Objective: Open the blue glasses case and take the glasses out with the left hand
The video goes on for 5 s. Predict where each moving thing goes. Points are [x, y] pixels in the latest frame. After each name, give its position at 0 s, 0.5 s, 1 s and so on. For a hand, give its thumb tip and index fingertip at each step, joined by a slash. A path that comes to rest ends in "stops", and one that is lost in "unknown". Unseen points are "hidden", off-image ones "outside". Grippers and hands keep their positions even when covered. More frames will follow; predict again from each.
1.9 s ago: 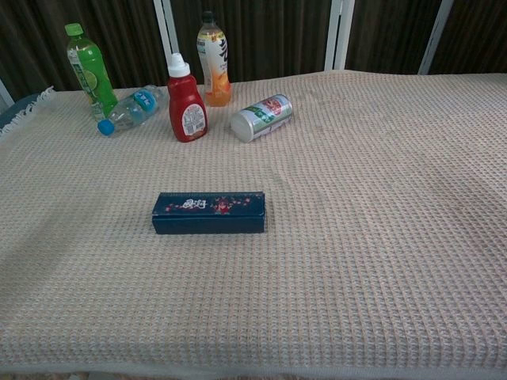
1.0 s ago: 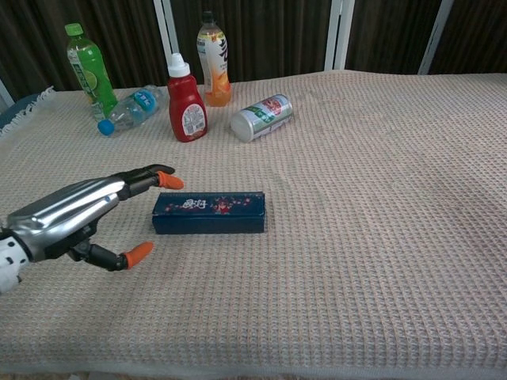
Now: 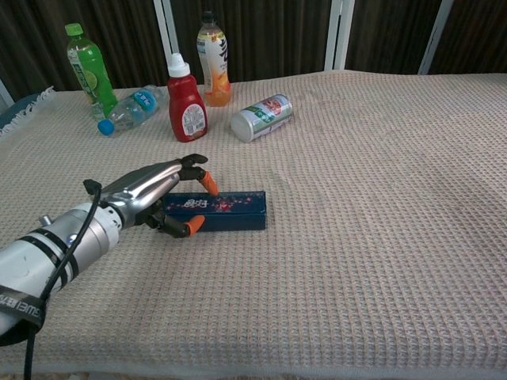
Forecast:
blue glasses case: [211, 211] [209, 213] [210, 210] [212, 208] [214, 207] [214, 207] [201, 209] [168, 213] [143, 228] [137, 250] [154, 264]
wire-framed glasses: hidden hidden hidden hidden hidden hidden [199, 220] [165, 225] [145, 236] [151, 250] [182, 258]
left robot hand: [202, 218]/[216, 194] [200, 218]/[216, 197] [205, 196]/[219, 184] [205, 176]/[217, 159] [191, 176]/[206, 157] [168, 200]/[187, 197] [139, 210]/[156, 210] [99, 212]/[115, 217] [80, 240]/[96, 245] [102, 275]/[122, 278] [150, 294]/[176, 294]

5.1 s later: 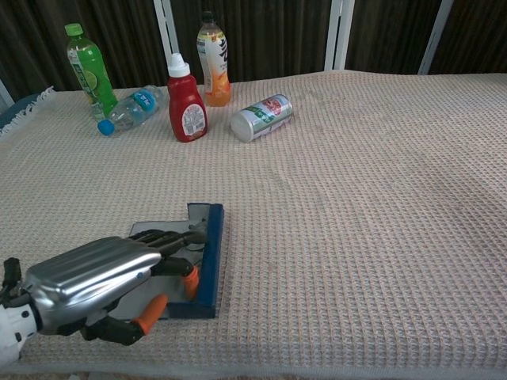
blue glasses case: [162, 266] [179, 272] [190, 274] [190, 274] [185, 275] [172, 279] [170, 282] [169, 283] [166, 288] [156, 303] [153, 306]
wire-framed glasses: [193, 259] [209, 259] [216, 260] [216, 260] [211, 259] [197, 254] [194, 255] [193, 255] [189, 258] [171, 269] [166, 271]
left robot hand: [164, 297]/[191, 296] [191, 275]/[221, 271] [213, 212]/[244, 208] [222, 191]/[242, 201] [209, 196]/[224, 211] [173, 194]/[186, 211] [149, 198]/[163, 214] [158, 197]/[176, 211] [163, 207]/[182, 223] [133, 220]/[149, 237] [133, 226]/[153, 225]

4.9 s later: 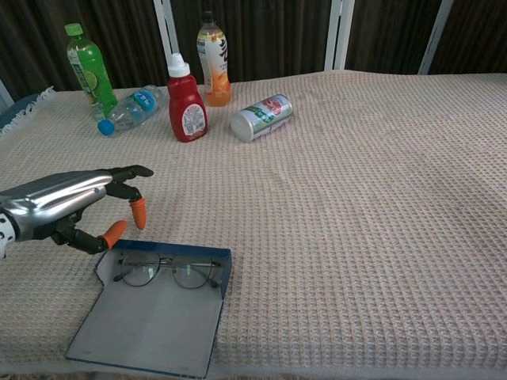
blue glasses case: [153, 306] [153, 306] [153, 306] [153, 306] [151, 310] [141, 303] [146, 292] [165, 240] [162, 209] [153, 198] [143, 183]
wire-framed glasses: [166, 271] [166, 271] [166, 271] [166, 271] [164, 274] [160, 272] [162, 257] [170, 208] [157, 218] [155, 240] [154, 253]
left robot hand: [124, 222]/[141, 227] [159, 236]/[185, 221] [162, 250]/[189, 230] [159, 259]/[182, 244] [161, 259]/[177, 248] [162, 257]/[177, 249] [166, 244]/[181, 235] [172, 195]/[183, 184] [160, 168]/[171, 156] [152, 160]/[161, 149] [140, 150]/[148, 138]

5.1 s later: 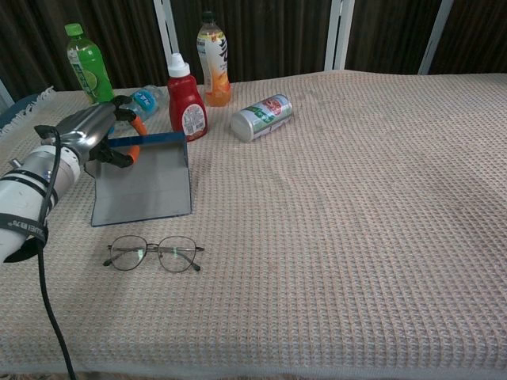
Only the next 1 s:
left robot hand: [136, 147]/[145, 135] [113, 171]/[120, 123] [0, 207]/[23, 145]

